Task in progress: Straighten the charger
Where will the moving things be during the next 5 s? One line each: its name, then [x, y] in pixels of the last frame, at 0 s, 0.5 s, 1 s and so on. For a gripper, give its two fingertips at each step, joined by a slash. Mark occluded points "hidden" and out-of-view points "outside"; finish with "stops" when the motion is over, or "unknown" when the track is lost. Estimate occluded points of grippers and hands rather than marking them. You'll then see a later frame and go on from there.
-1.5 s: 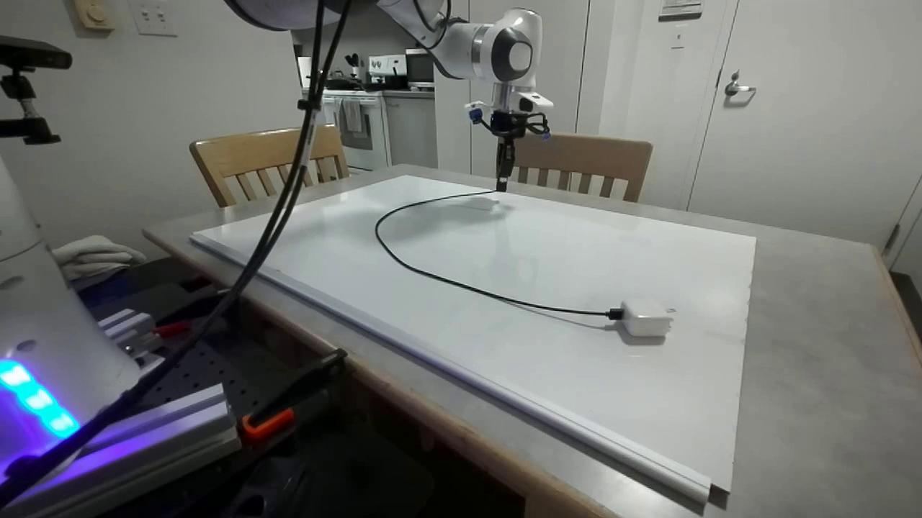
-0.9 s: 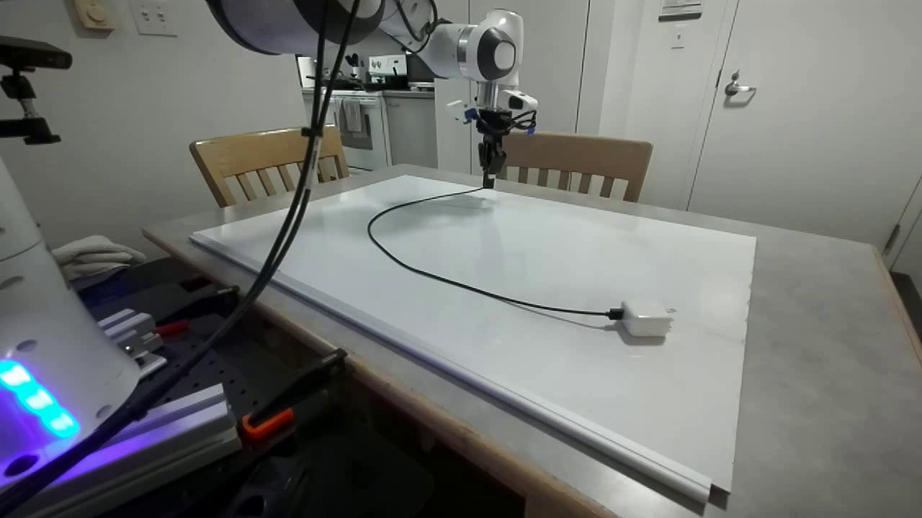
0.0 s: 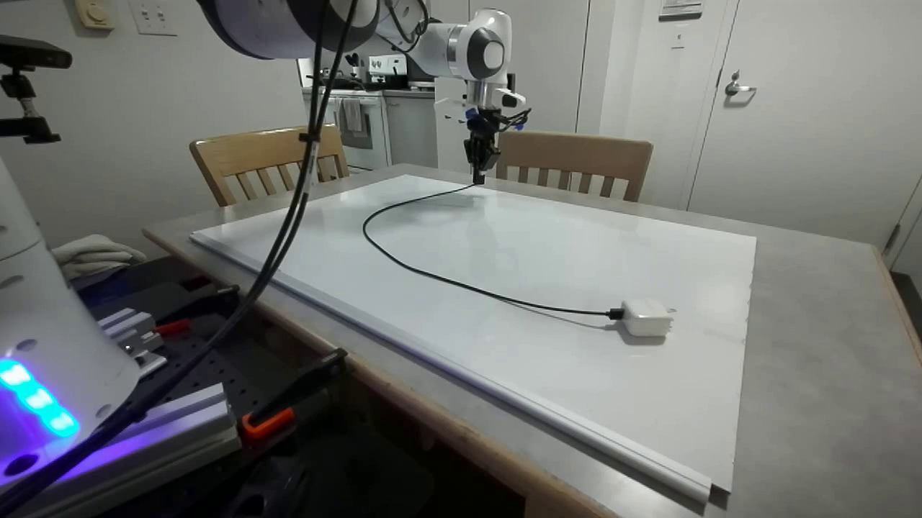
gripper: [479, 184]/[478, 183] [463, 177]/[462, 176] [443, 171]/[441, 170] [432, 172]/[429, 171] [433, 173]/[429, 172] [428, 170]/[425, 170] [413, 168]/[410, 168] [412, 168]/[409, 167] [397, 164]/[394, 164] [388, 165]/[385, 165] [377, 165]/[374, 165]

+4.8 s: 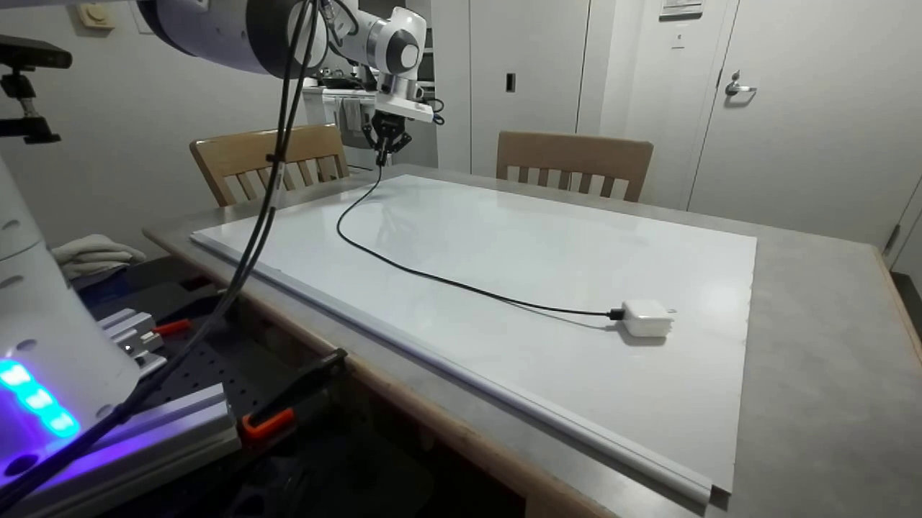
black charger cable with white plug: [436, 278] [438, 279] [438, 279] [439, 279] [442, 280] [443, 280] [447, 281] [462, 281] stops
gripper: [382, 165]/[379, 165] [372, 166]/[369, 165] [364, 166]/[362, 165] [361, 166]/[359, 165] [353, 167]/[350, 167] [339, 173]/[336, 172] [336, 170]/[334, 169] [326, 164]/[324, 163] [324, 165]/[315, 163] [337, 153]/[316, 151] [351, 132]/[323, 125]

